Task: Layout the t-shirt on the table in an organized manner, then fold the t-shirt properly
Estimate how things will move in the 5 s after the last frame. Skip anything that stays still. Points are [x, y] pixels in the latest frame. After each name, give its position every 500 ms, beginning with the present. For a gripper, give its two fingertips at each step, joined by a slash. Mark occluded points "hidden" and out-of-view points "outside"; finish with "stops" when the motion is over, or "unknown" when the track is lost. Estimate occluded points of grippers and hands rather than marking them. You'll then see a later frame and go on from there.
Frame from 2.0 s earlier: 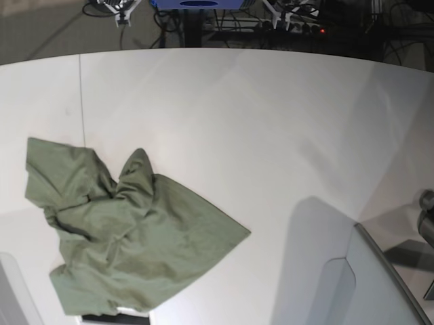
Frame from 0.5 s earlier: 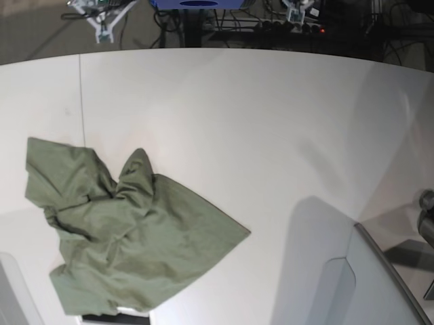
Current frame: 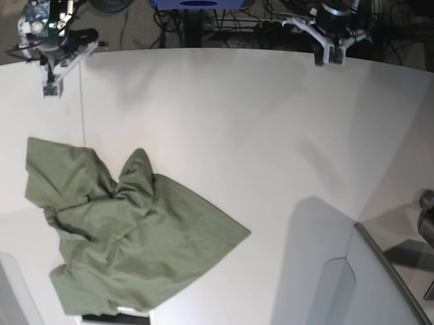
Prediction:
green t-shirt: [126, 233] [126, 233] [126, 233] [126, 233] [122, 225] [119, 214] [118, 210] stops
robot's left gripper: [320, 61]/[320, 61] [313, 147]/[313, 147] [320, 127]/[320, 127] [320, 127]/[319, 127] [320, 127]/[319, 127] [323, 128]/[323, 128] [306, 144]/[286, 142] [210, 157]/[186, 144] [177, 160]/[156, 143] [172, 183]/[172, 183] [189, 228]/[189, 228]
robot's right gripper: [75, 64]/[74, 64] [51, 160]/[25, 152] [41, 160]/[23, 144] [43, 164]/[36, 156] [34, 132]/[33, 132] [23, 108]/[23, 107] [36, 115]/[20, 105] [24, 131]/[3, 119] [26, 132]/[4, 119] [33, 124]/[13, 111] [33, 129]/[13, 116]

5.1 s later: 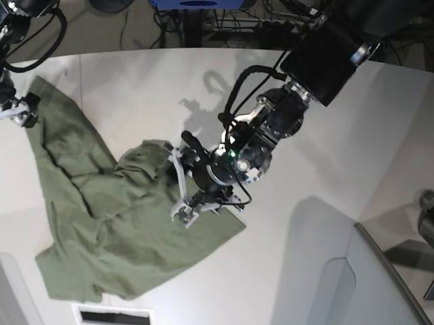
green t-shirt: [117, 210] [117, 210] [117, 209] [117, 209] [117, 211] [114, 218] [135, 217] [168, 213] [198, 207] [195, 210] [192, 211]
robot's left gripper: [192, 206]/[176, 195] [177, 176]/[154, 157] [157, 185]/[133, 164] [156, 170]/[130, 154] [135, 154]/[134, 153] [139, 241]/[137, 240] [218, 269]/[217, 268] [331, 205]/[330, 204] [348, 176]/[347, 175] [316, 231]/[315, 231] [298, 274]/[297, 273]
robot's right gripper: [33, 129]/[13, 116] [34, 129]/[13, 116] [34, 128]/[13, 115] [41, 120]/[21, 107] [41, 121]/[21, 107] [40, 120]/[21, 107] [52, 131]/[30, 124] [61, 136]/[40, 131] [127, 127]/[100, 130] [166, 106]/[137, 119] [170, 94]/[142, 105]

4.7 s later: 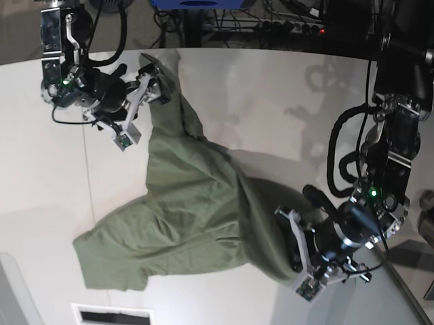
green t-shirt: [191, 211] [193, 211] [182, 221] [171, 231] [176, 234] [181, 238] [179, 260] [187, 252] [202, 212] [202, 201] [205, 197]
robot's left gripper: [298, 266]/[296, 265] [302, 265]/[301, 264] [315, 230]/[314, 229] [277, 293]/[276, 292] [314, 276]/[313, 275] [309, 289]/[308, 288] outside [349, 254]/[348, 253] [347, 166]/[347, 165] [347, 154]/[346, 153] [371, 161]/[362, 153]
robot's right gripper: [173, 102]/[144, 117] [172, 92]/[145, 100] [141, 103]/[140, 103] [49, 194]/[48, 194] [30, 183]/[29, 184] [32, 227]/[32, 227] outside [47, 196]/[46, 196] [80, 143]/[80, 143] [108, 127]/[96, 130] [77, 159]/[51, 162]

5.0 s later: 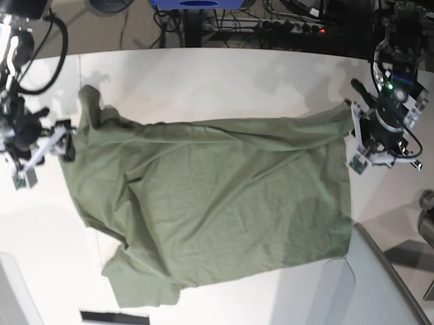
green t-shirt: [205, 197] [205, 197] [205, 195] [200, 188] [197, 183] [200, 181] [199, 179] [192, 177] [183, 176] [179, 176] [179, 176]
robot's left gripper: [371, 161]/[362, 153] [323, 159]/[323, 159] [339, 120]/[339, 120] [344, 147]/[344, 147] [339, 135]/[339, 135] [380, 92]/[380, 92] [381, 136]/[381, 136] [369, 146]/[369, 146] [326, 150]/[326, 150] [346, 114]/[346, 114] [333, 156]/[333, 156]
robot's right gripper: [77, 159]/[51, 162] [78, 180]/[78, 180] [79, 151]/[79, 151] [67, 114]/[67, 114] [57, 165]/[57, 165] [95, 179]/[95, 179] [90, 174]/[89, 174] [48, 167]/[48, 167] [70, 178]/[70, 178] [78, 138]/[77, 138] [99, 157]/[99, 157]

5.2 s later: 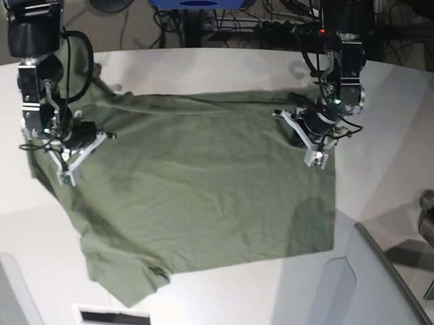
green t-shirt: [179, 176] [184, 200] [164, 212] stops
robot's left gripper: [299, 144]/[299, 144] [317, 186]/[317, 186] [286, 225]/[286, 225] [313, 222]/[313, 222] [359, 145]/[359, 145] [347, 196]/[326, 193] [331, 206]/[319, 204] [335, 205]/[313, 202] [322, 197]/[305, 195] [312, 198]/[312, 198] [315, 206]/[314, 206]
robot's right gripper: [99, 151]/[99, 151] [111, 181]/[111, 181] [87, 209]/[87, 209] [97, 214]/[97, 214] [111, 137]/[92, 132] stops

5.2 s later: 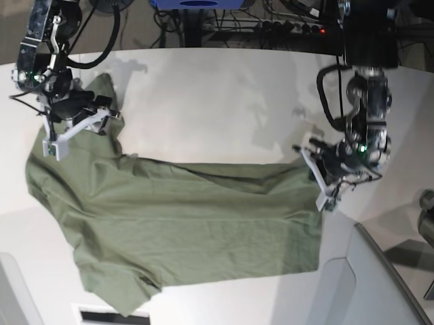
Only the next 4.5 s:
green t-shirt: [163, 212] [168, 204] [173, 196] [176, 189] [171, 183] [165, 176] [166, 180] [167, 183] stops
robot's left gripper: [314, 181]/[313, 181] [325, 109]/[324, 109] [334, 100]/[331, 98] [342, 124]/[328, 116] [312, 105]/[312, 105] [345, 127]/[345, 127] [325, 175]/[325, 175] [303, 195]/[303, 195] [290, 246]/[290, 246] [312, 216]/[312, 216]
robot's right gripper: [110, 136]/[92, 130] [109, 143]/[90, 138] [97, 136]/[79, 130] [76, 109]/[64, 103] [63, 101]/[63, 101] [31, 85]/[31, 85] [46, 123]/[46, 123] [50, 119]/[50, 119] [58, 117]/[58, 117] [222, 107]/[222, 107]

